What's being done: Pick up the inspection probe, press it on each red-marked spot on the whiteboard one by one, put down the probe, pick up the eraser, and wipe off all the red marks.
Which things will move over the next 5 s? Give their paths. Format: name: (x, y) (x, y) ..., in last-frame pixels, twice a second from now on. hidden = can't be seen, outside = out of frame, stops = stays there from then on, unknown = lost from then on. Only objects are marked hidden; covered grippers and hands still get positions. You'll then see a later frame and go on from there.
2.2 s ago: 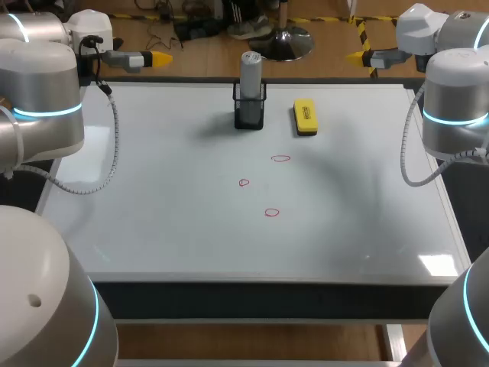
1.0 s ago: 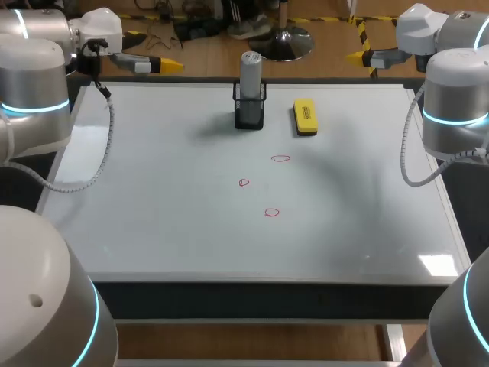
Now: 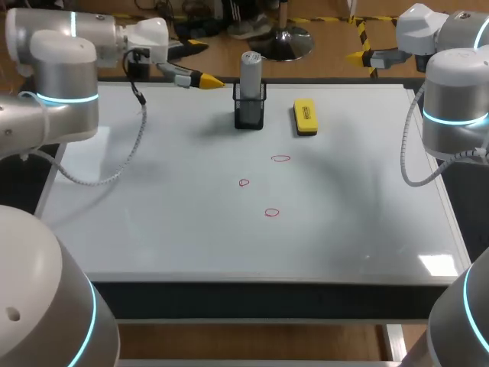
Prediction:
gray cylindrical inspection probe: (251, 88) (251, 88) (251, 88) (251, 88) (250, 87) (250, 82) (251, 71) (251, 58) (251, 41) (223, 33) (192, 46)
robot's left gripper: (215, 63) (234, 67) (250, 69) (259, 71) (261, 71) (260, 67) (261, 55) (262, 40) (261, 23) (232, 13) (188, 20)

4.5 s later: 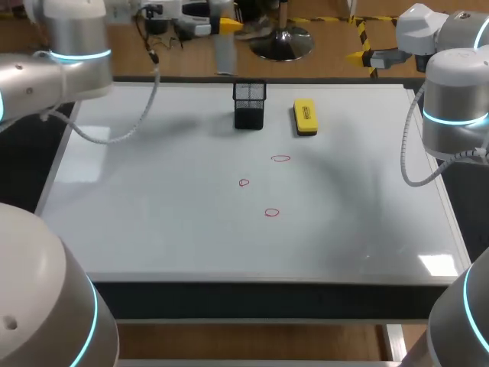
gray cylindrical inspection probe: (223, 33) (192, 46) (161, 59) (141, 68) stops
robot's left gripper: (232, 13) (188, 20) (161, 41) (146, 49) stops
robot's right gripper: (369, 41) (369, 41) (369, 41) (369, 41) (364, 47) (361, 56) (354, 60) (350, 59) (349, 58) (344, 61) (335, 78)

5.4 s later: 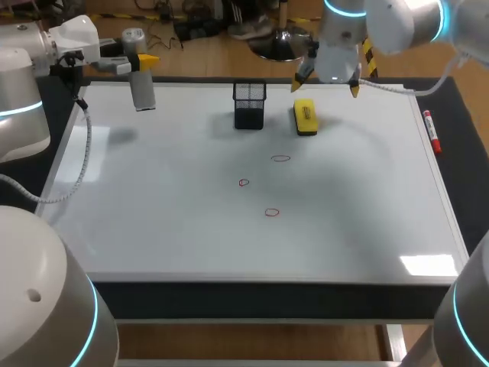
yellow whiteboard eraser: (306, 117) (306, 117) (306, 117) (306, 117) (327, 112) (349, 106) (370, 108) (392, 120) (401, 126) stops
robot's right gripper: (324, 94) (313, 105) (310, 111) (310, 114) (311, 113) (338, 100) (381, 105) (403, 120) (406, 125) stops

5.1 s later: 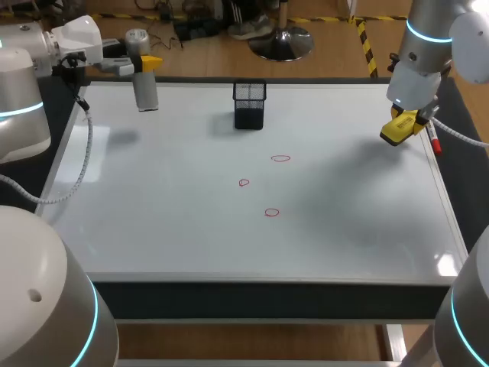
gray cylindrical inspection probe: (143, 70) (169, 94) (194, 123) (216, 140) (231, 145) (242, 148) (243, 149) (243, 150) (243, 150) (221, 146) (199, 142)
robot's left gripper: (150, 51) (174, 69) (204, 105) (227, 125) (246, 131) (254, 133) (255, 134) (255, 135) (255, 135) (249, 129) (216, 123)

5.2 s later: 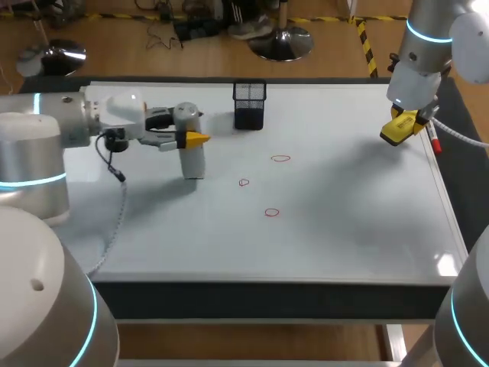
gray cylindrical inspection probe: (190, 141) (144, 146) (107, 156) (98, 160) stops
yellow whiteboard eraser: (401, 127) (401, 127) (401, 127) (401, 127) (373, 138) (339, 152) (297, 172) (256, 182) (235, 180) (233, 179) (244, 175)
robot's left gripper: (199, 124) (151, 127) (112, 135) (104, 139) stops
robot's right gripper: (407, 125) (407, 125) (407, 125) (407, 125) (388, 128) (343, 145) (296, 168) (254, 178) (231, 177) (233, 176) (244, 173)

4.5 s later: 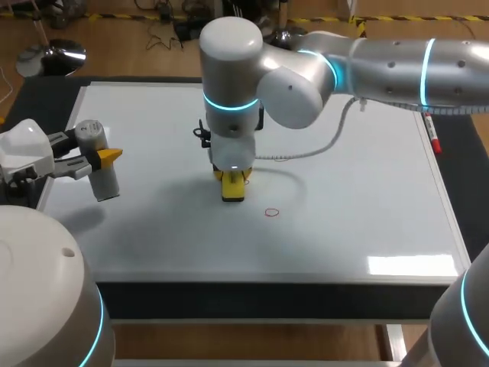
gray cylindrical inspection probe: (98, 161) (98, 161) (98, 161) (98, 161) (98, 161) (98, 161) (103, 156) (108, 151) (121, 145) (167, 135) (212, 125)
yellow whiteboard eraser: (233, 179) (244, 175) (258, 171) (287, 155) (332, 145) (382, 142) (390, 144) (398, 147) (405, 148) stops
robot's left gripper: (104, 139) (104, 139) (104, 139) (104, 139) (104, 139) (104, 139) (104, 139) (104, 139) (124, 123) (170, 99) (222, 95)
robot's right gripper: (233, 176) (244, 173) (258, 167) (285, 151) (333, 139) (385, 139) (408, 147) stops

